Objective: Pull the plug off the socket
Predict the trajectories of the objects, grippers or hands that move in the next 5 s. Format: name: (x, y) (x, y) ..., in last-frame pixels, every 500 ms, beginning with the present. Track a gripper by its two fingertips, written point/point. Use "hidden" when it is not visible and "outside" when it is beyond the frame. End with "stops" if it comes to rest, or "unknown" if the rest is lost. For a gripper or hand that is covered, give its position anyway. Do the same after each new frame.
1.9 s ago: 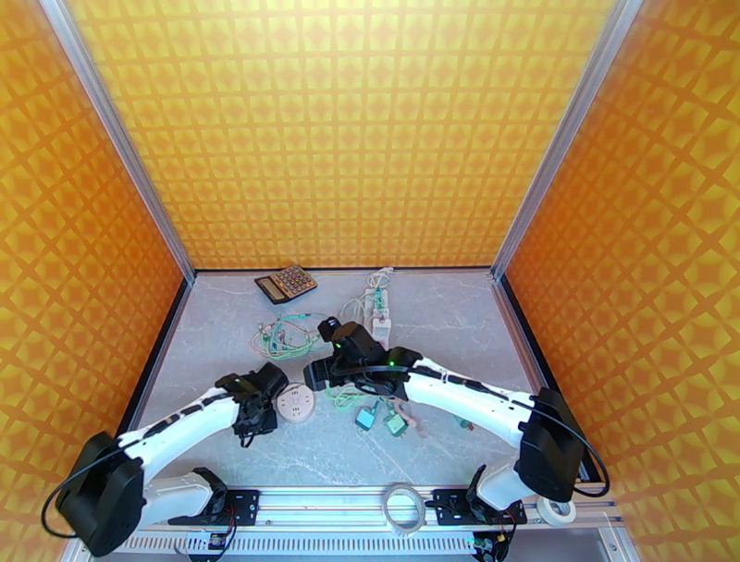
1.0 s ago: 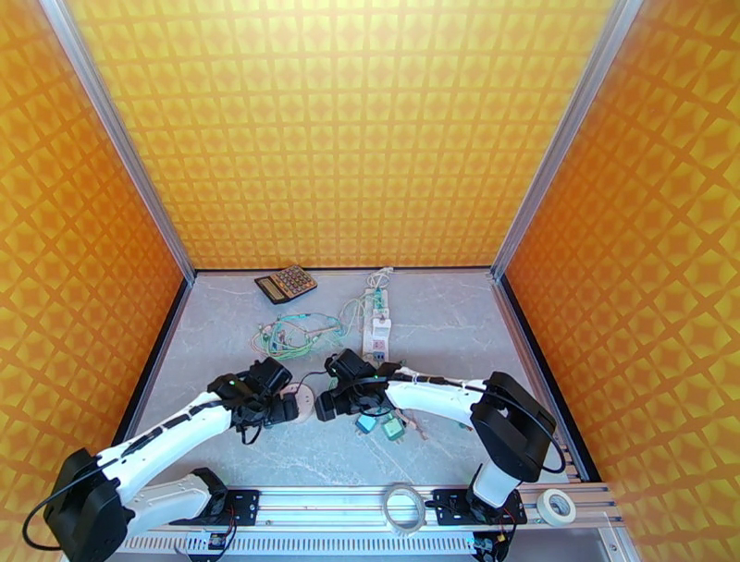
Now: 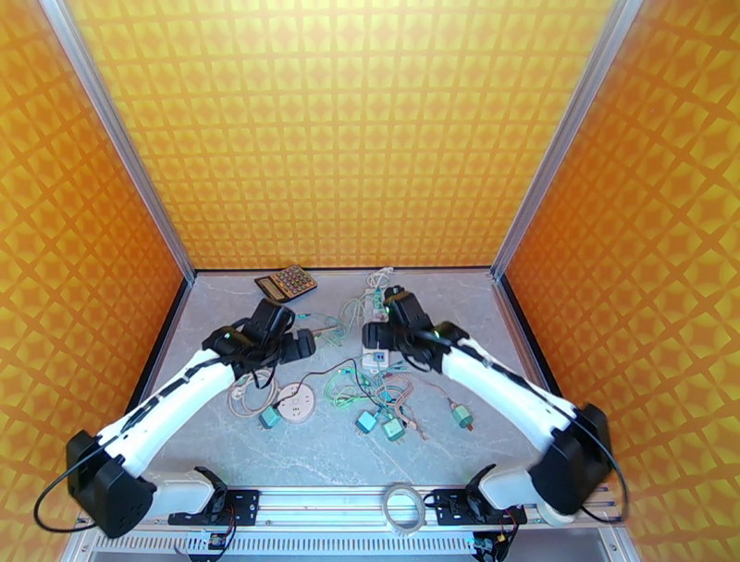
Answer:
white power strip: (376, 330) (376, 330) (376, 330) (371, 338) (365, 346) (372, 335) stops
left gripper: (312, 353)/(306, 339) (328, 353)/(325, 338) (331, 371)/(328, 356) (344, 359)/(341, 346) (357, 347)/(354, 337) (362, 332)/(358, 323) (361, 335)/(357, 327) (362, 334)/(358, 326) (364, 335)/(360, 327) (364, 335)/(361, 327) (350, 331)/(346, 321)
right gripper: (368, 348)/(367, 331) (371, 337)/(376, 320) (373, 331)/(386, 327) (369, 338)/(382, 336) (364, 345)/(378, 343) (370, 334)/(384, 333) (368, 333)/(382, 332) (368, 333)/(382, 332) (367, 326)/(381, 325) (365, 319)/(379, 318) (368, 313)/(382, 313)

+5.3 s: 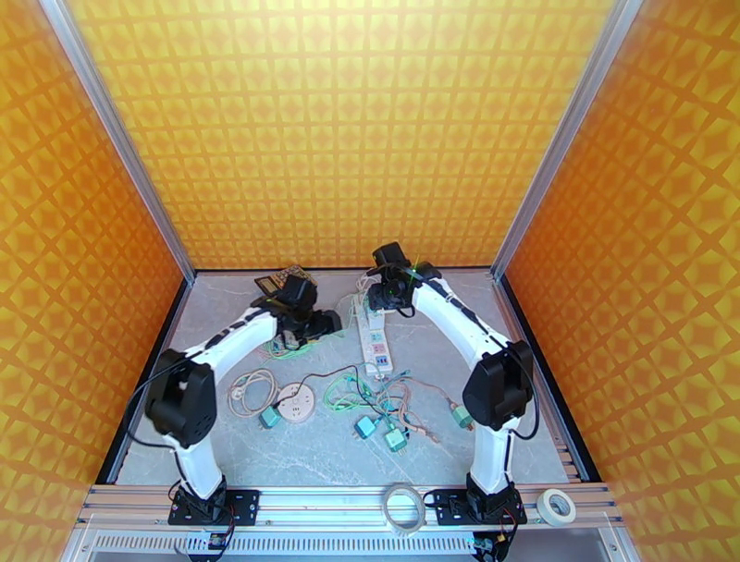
white plug adapter: (377, 316) (345, 333) (330, 344) (325, 349) (325, 349) (325, 349) (323, 347) stops
left gripper: (341, 328)/(336, 318) (318, 323)/(313, 312) (310, 325)/(306, 315) (308, 327)/(304, 317) (326, 319)/(323, 309) (370, 327)/(367, 317) (367, 327)/(364, 318) stops
right gripper: (370, 310)/(384, 310) (337, 329)/(351, 329) (323, 340)/(337, 340) (317, 343)/(332, 343) (338, 321)/(347, 311) (376, 321)/(385, 312) (371, 320)/(384, 315) (367, 319)/(383, 317) (369, 321)/(383, 320) (369, 321)/(383, 320) (368, 315)/(382, 314)

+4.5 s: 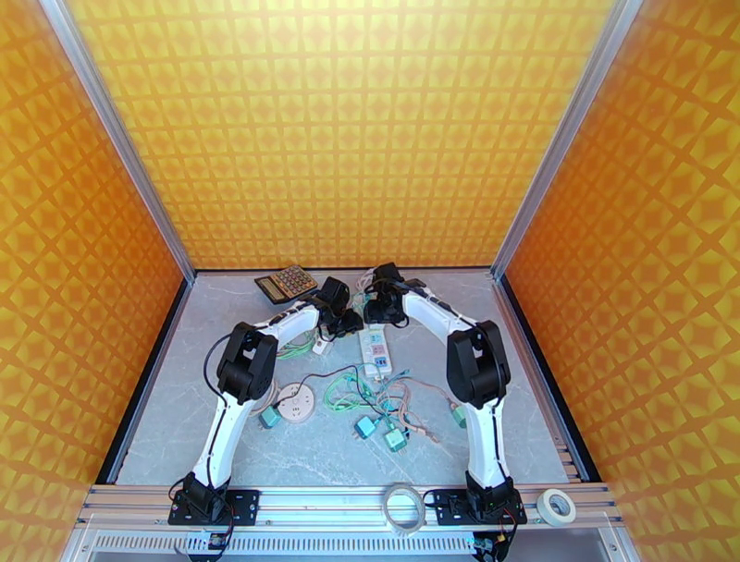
white plug adapter: (376, 323) (375, 317) (368, 319) (351, 332) (335, 354) (324, 348) stops
left gripper: (363, 328)/(360, 320) (363, 328)/(360, 320) (351, 320)/(347, 312) (326, 306)/(321, 297) (311, 312)/(306, 303) (306, 317)/(302, 306) (305, 317)/(301, 306) (309, 317)/(304, 307) (327, 319)/(324, 309) (365, 315)/(362, 304) (384, 321)/(377, 309)
right gripper: (369, 321)/(383, 320) (368, 315)/(382, 314) (361, 317)/(375, 316) (345, 330)/(358, 328) (328, 352)/(342, 350) (317, 346)/(331, 344) (315, 348)/(329, 346) (321, 340)/(334, 332) (350, 326)/(360, 316) (371, 319)/(378, 309) (393, 327)/(394, 317)

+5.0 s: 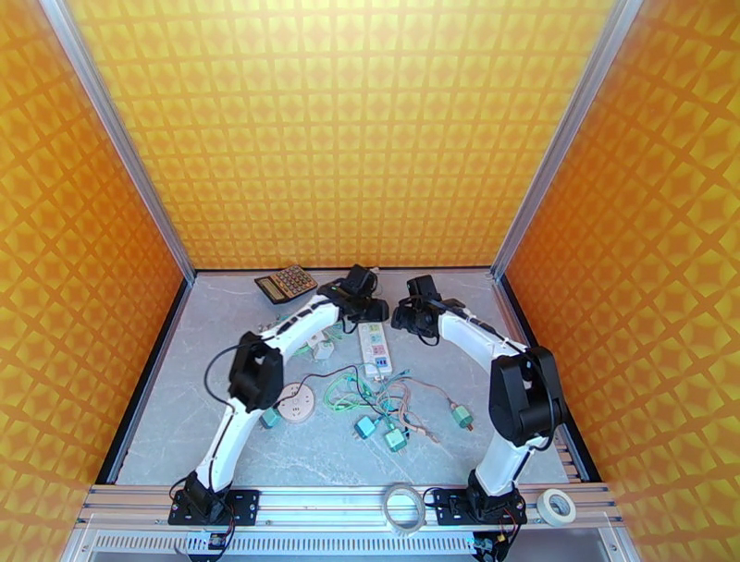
white power strip: (372, 335) (372, 335) (370, 336) (362, 340) (358, 340) stops
left gripper: (384, 321)/(377, 309) (381, 320)/(370, 313) (377, 320)/(363, 316) (370, 321)/(356, 318) (366, 319)/(353, 317) (364, 318)/(353, 317) (366, 317)/(354, 316) (369, 314)/(358, 313) (349, 295)/(340, 293) (320, 288)/(313, 282) (339, 287)/(332, 280)
right gripper: (393, 327)/(394, 317) (390, 330)/(391, 321) (385, 333)/(386, 324) (376, 331)/(376, 323) (372, 331)/(373, 325) (370, 330)/(371, 323) (370, 330)/(371, 323) (372, 331)/(373, 324) stops

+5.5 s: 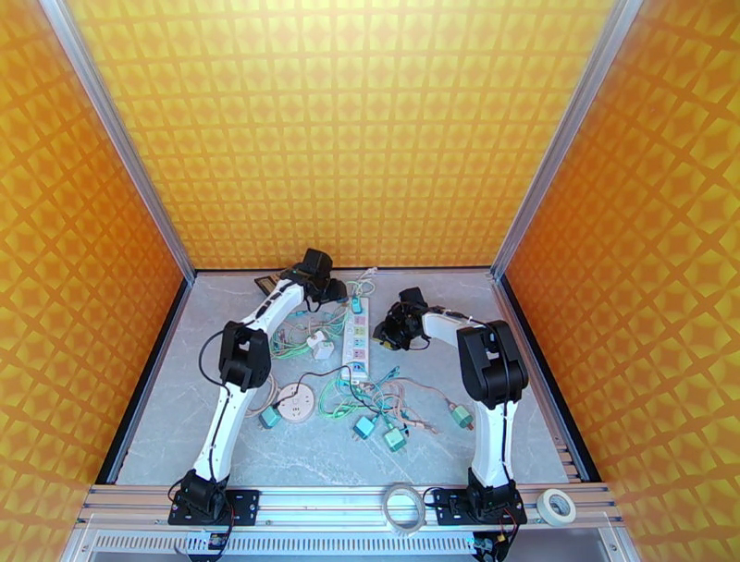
left gripper: (346, 297)/(340, 288) (348, 297)/(343, 284) (336, 283)/(332, 272) (353, 301)/(346, 290) (358, 305)/(348, 297) (364, 308)/(351, 303) (364, 309)/(351, 305) (363, 309)/(351, 305) (363, 310)/(351, 306) (364, 309)/(352, 306) (366, 300)/(355, 296)
right gripper: (373, 337)/(375, 330) (373, 337)/(375, 330) (373, 333)/(375, 326) (373, 327)/(375, 320) (373, 329)/(374, 322) (372, 331)/(374, 324) (371, 331)/(372, 324) (367, 327)/(369, 320) stops

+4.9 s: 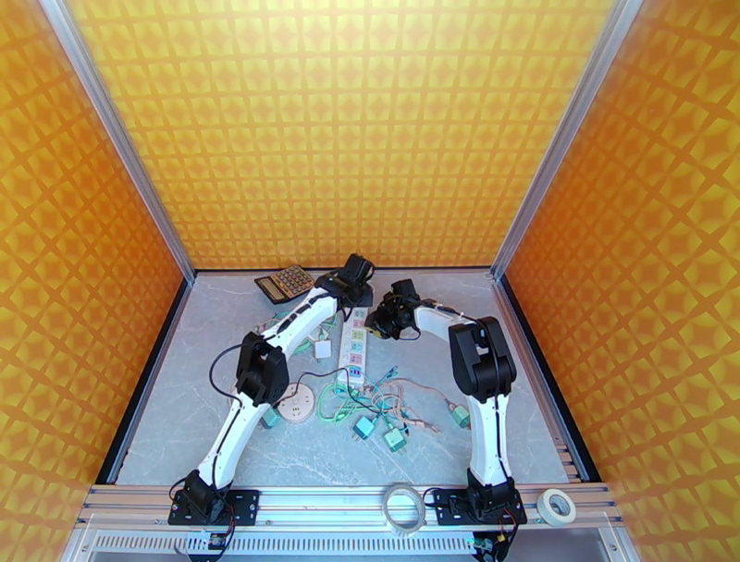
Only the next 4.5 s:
white plug adapter: (316, 333) (316, 333) (316, 333) (316, 333) (315, 333) (315, 337) (317, 345) stops
teal plug adapter: hidden hidden (332, 296) hidden hidden (305, 312) (292, 325) (317, 324) (316, 325) (313, 332)
left gripper: (368, 301)/(356, 297) (361, 295)/(349, 293) (343, 293)/(332, 291) (330, 302)/(319, 300) (332, 301)/(319, 295) (325, 294)/(316, 283) (311, 297)/(306, 285) (320, 295)/(316, 282) (319, 312)/(314, 299) (317, 321)/(312, 308)
right gripper: (365, 324)/(367, 317) (365, 324)/(367, 317) (383, 332)/(384, 326) (388, 334)/(390, 327) (389, 326)/(391, 319) (397, 318)/(399, 309) (407, 325)/(410, 315) (408, 331)/(410, 320) (407, 334)/(409, 324) (405, 337)/(407, 326)

